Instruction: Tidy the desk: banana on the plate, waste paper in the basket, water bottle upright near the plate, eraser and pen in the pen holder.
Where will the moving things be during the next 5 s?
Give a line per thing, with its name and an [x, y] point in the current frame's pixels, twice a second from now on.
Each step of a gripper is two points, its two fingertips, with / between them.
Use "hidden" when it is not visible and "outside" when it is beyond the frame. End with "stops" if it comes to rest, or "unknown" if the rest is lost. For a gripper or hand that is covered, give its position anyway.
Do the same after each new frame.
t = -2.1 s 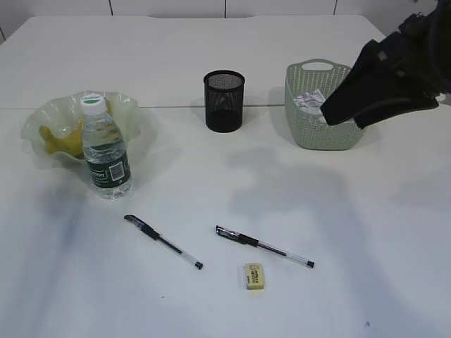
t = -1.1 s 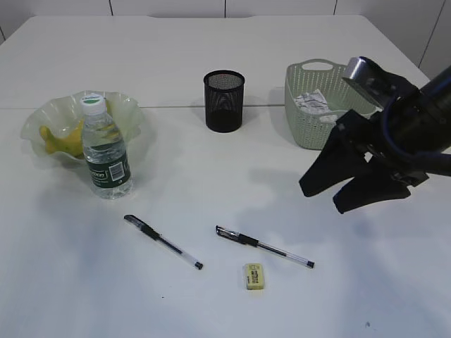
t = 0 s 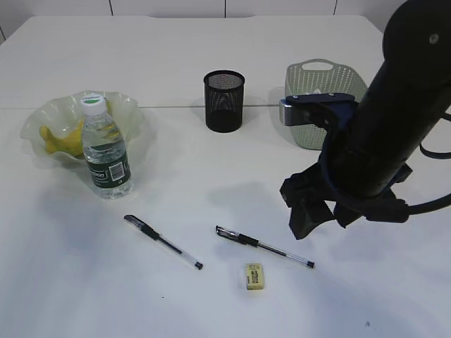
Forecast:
robot's right gripper: [300, 236]/[337, 224] [279, 254]/[319, 245] [240, 277]/[279, 261] [248, 297]/[284, 280] [230, 276]/[267, 262] [229, 275]/[265, 260] [234, 268]/[268, 252] [241, 275]/[276, 258] [242, 275]/[277, 258] [240, 281]/[276, 265] [238, 285]/[275, 269]

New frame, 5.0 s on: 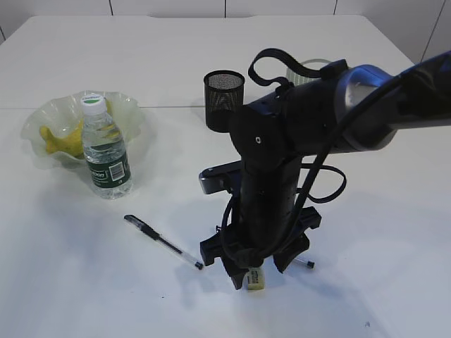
yellow eraser: [254, 276] [254, 276] [254, 276] [254, 276] [254, 276] [254, 276] [254, 276] [254, 277] [254, 277] [253, 278] [245, 255]
robot's right gripper: [238, 285]/[275, 269] [239, 293]/[276, 277] [234, 287]/[271, 272] [235, 290]/[271, 275] [233, 290]/[269, 276] [230, 287]/[266, 273] [233, 286]/[263, 274] [237, 287]/[262, 276] [238, 288]/[263, 278] [243, 287]/[260, 280] [244, 286]/[258, 280]

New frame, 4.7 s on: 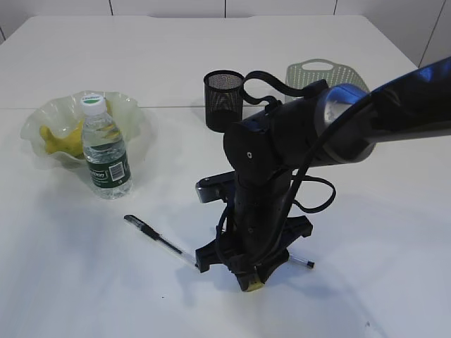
yellow eraser: [252, 279] [240, 241] [228, 203] [221, 182] hidden hidden hidden [237, 38] [244, 46] [242, 52] [238, 58]
robot's right gripper: [243, 286]/[259, 280] [244, 285]/[258, 280] [223, 223]/[236, 218] [204, 164]/[216, 159] [208, 128]/[219, 124] [223, 67]/[234, 64] [252, 41]/[263, 40] [237, 49]/[247, 47] [244, 54]/[253, 54] [240, 55]/[249, 56] [233, 66]/[242, 67]

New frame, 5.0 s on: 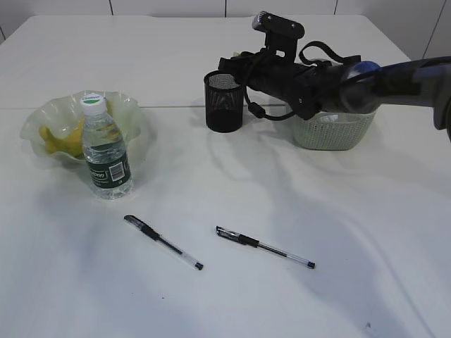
yellow eraser: [238, 57] [235, 63] [232, 62] [231, 73] [226, 117] [226, 117] [226, 117] [226, 117] [226, 117] [226, 117] hidden
robot's right gripper: [233, 65]/[242, 67] [230, 67]/[239, 68] [228, 68]/[237, 70] [227, 68]/[238, 70] [227, 68]/[238, 70] [235, 50]/[248, 51] [271, 18]/[286, 18] [261, 69]/[274, 63] [256, 122]/[265, 114] [239, 136]/[247, 128] [237, 134]/[248, 129]

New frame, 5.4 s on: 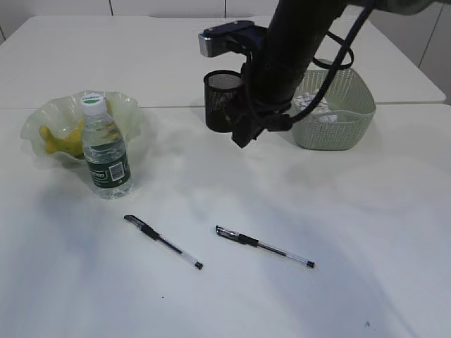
robot's right gripper: [240, 143]/[250, 136] [250, 219]/[257, 210] [235, 225]/[238, 214] [242, 240]/[244, 227] [241, 224]/[243, 211] [237, 221]/[240, 208] [233, 220]/[236, 207] [237, 227]/[239, 214] [237, 238]/[240, 226] [238, 232]/[241, 220] [240, 238]/[243, 225]

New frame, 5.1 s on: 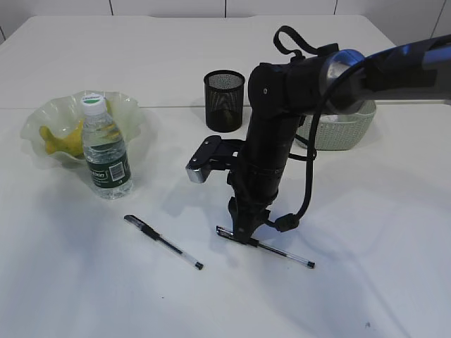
black and clear gel pen: [265, 247] [265, 247] [265, 247] [266, 248] [267, 250] [267, 250] [266, 250] [264, 249] [255, 240] [236, 217] [213, 184]
robot's right gripper: [240, 238]/[244, 225] [242, 243]/[246, 230] [243, 248]/[247, 236] [243, 249]/[247, 237] [246, 255]/[250, 243] [246, 254]/[250, 242] [248, 250]/[249, 246] [247, 250]/[248, 247] [240, 240]/[241, 237] [220, 213]/[221, 210] [198, 176]/[199, 173]

